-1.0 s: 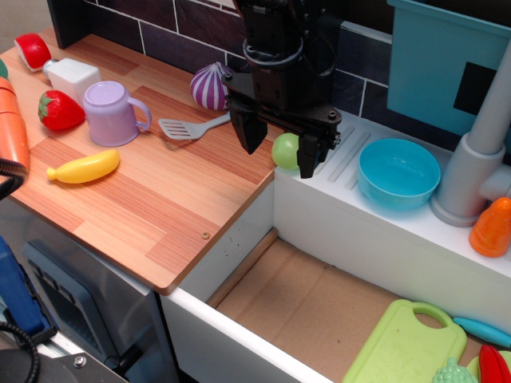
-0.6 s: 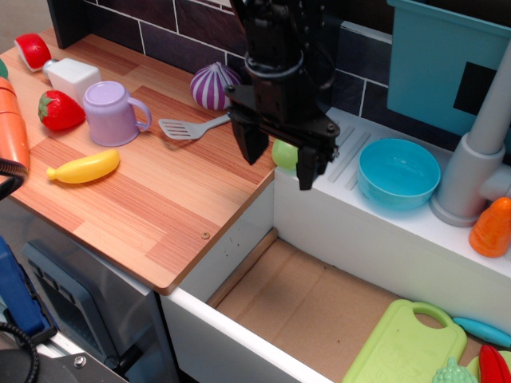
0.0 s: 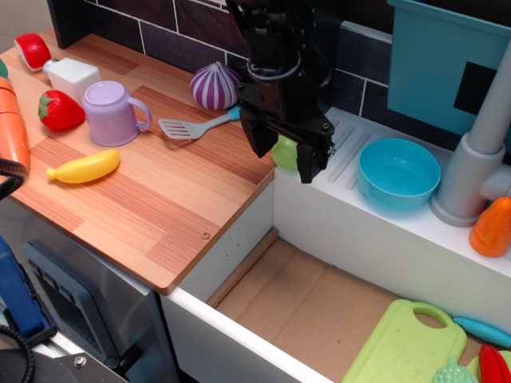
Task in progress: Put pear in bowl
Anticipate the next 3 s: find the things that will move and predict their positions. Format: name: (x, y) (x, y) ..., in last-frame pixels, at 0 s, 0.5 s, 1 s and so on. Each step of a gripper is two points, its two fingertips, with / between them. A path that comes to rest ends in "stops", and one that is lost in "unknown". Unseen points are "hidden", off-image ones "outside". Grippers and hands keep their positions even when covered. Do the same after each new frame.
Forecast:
green toy pear: (288, 152) (295, 154) (301, 152) (308, 149) (325, 140) (368, 126) (400, 156)
black robot gripper: (261, 157)/(306, 183) (265, 157)/(308, 182) (273, 157)/(314, 180) (281, 156)/(322, 177) (296, 148)/(341, 170) (337, 131)/(382, 157) (366, 126)/(418, 161)

